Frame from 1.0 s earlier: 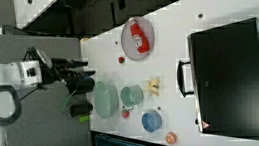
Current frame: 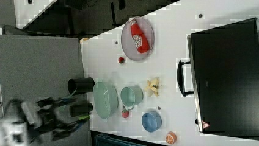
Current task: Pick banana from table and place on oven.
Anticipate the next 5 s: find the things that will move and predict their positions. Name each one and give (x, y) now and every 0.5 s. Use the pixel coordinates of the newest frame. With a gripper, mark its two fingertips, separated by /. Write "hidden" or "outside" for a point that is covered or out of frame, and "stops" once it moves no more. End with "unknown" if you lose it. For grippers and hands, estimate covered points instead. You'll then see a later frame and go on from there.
yellow plush peeled banana: (153, 87) (153, 87) (153, 87) (151, 87) (148, 87) (145, 85) (129, 77) (100, 79) (110, 79) (142, 79) (175, 79)
black robot gripper: (76, 99)/(89, 119) (103, 91)/(114, 108) (129, 83)/(138, 96) (142, 82)/(151, 94) (145, 86)/(154, 95) (143, 85)/(151, 92) (126, 78)/(133, 84) (96, 79)/(104, 87) (106, 81)/(115, 89) (138, 81)/(147, 90) (170, 81)/(180, 92)

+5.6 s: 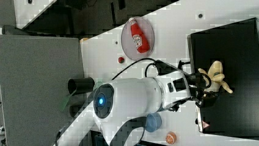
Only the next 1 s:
black robot gripper: (208, 81)/(219, 94) (159, 79)/(173, 92) (110, 76)/(126, 90)

